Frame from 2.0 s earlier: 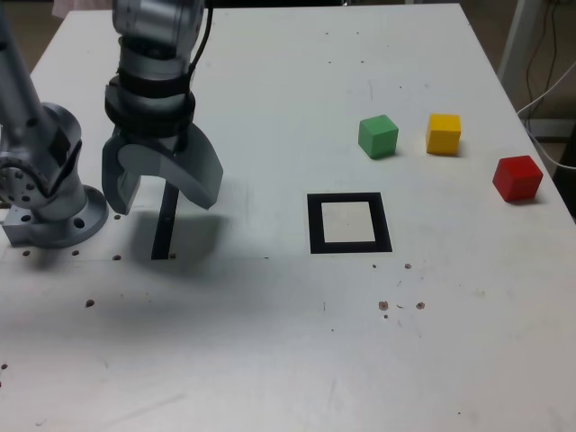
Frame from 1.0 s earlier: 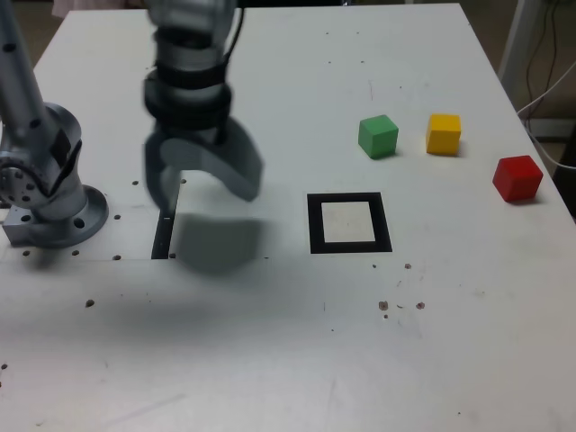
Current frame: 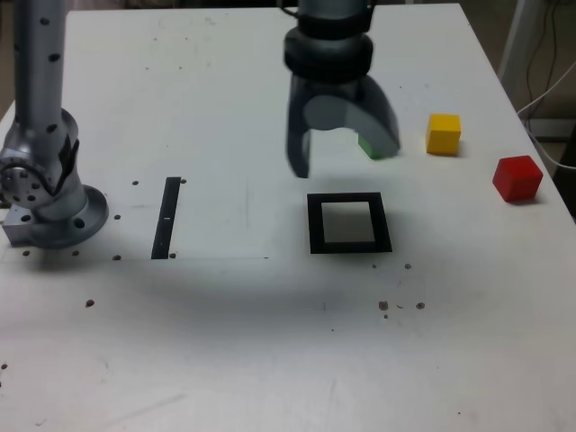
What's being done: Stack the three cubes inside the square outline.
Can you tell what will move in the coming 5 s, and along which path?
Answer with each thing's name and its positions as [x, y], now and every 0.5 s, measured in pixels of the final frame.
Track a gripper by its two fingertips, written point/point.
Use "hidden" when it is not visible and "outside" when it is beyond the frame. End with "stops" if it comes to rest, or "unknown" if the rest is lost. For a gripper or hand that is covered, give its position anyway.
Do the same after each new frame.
red cube: [517, 178] [517, 178] [517, 178] [517, 178] [517, 178] [517, 178] [512, 177] [497, 177] [448, 172] [398, 167] [368, 185]
gripper: [388, 173]/[307, 166] [458, 162]/[376, 157] [532, 165]/[447, 165] [562, 176]/[481, 180] [554, 184]/[487, 190] [516, 178]/[492, 181] [518, 181]/[495, 183] [516, 181]/[495, 184] [459, 172]/[437, 172] [403, 169]/[379, 168] [371, 186]/[347, 186]

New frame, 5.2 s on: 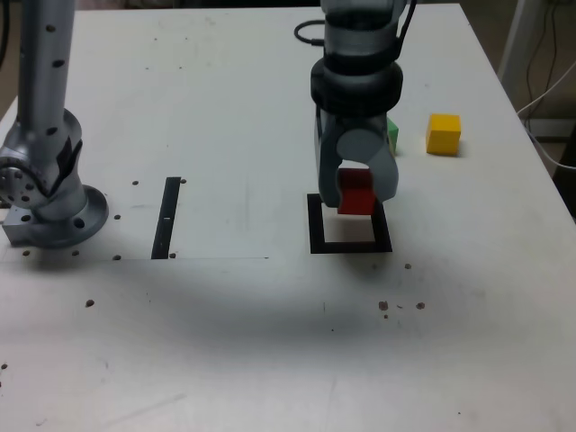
red cube: [356, 192] [354, 200] [352, 209] [351, 216] stops
gripper: [368, 195]/[345, 195] [365, 204]/[343, 205] [373, 214]/[339, 215] [406, 216]/[328, 216] [392, 197]/[315, 197] [416, 159]/[339, 152] [462, 142]/[388, 134] [491, 129]/[418, 122] [491, 145]/[427, 138] [455, 146]/[436, 144] [455, 147]/[437, 145]

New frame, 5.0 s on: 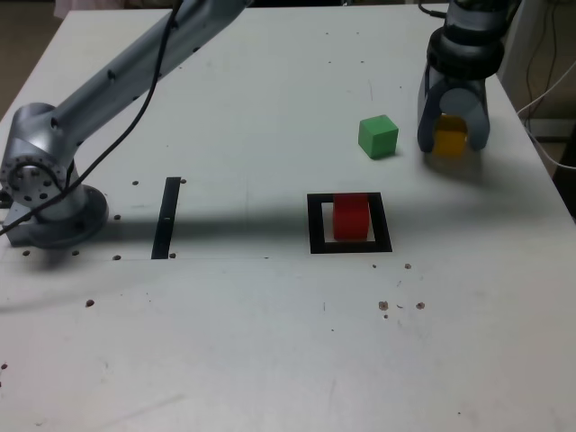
yellow cube: [449, 136] [444, 132] [411, 129] [383, 140] [371, 160] [359, 181] [354, 190] stops
gripper: [455, 147]/[437, 145] [460, 150]/[441, 147] [427, 138]/[407, 135] [377, 157]/[355, 155] [371, 186]/[348, 185] [364, 198]/[341, 196] [414, 211]/[334, 204] [412, 199]/[330, 193] [401, 140]/[325, 136] [424, 135]/[355, 127] [418, 157]/[357, 147]

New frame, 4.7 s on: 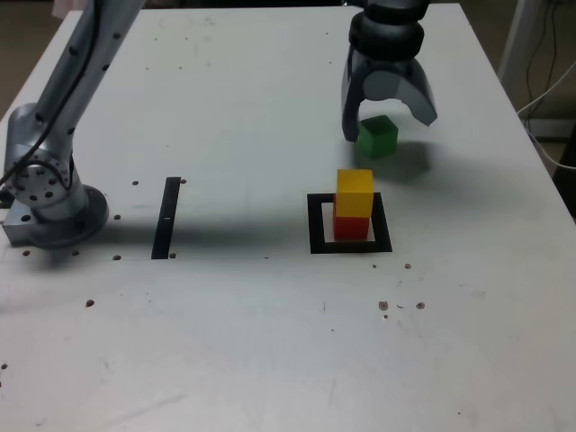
green cube: [378, 137] [380, 138] [382, 139] [378, 131] [373, 123] [361, 132] [347, 144] [346, 160] [351, 170] stops
gripper: [423, 140]/[356, 131] [413, 163]/[361, 154] [380, 156]/[364, 153] [382, 155]/[365, 152] [379, 142]/[361, 139] [367, 129]/[347, 126] [351, 160]/[328, 155] [353, 177]/[330, 172] [413, 201]/[327, 179] [413, 186]/[327, 166] [345, 145]/[259, 128]

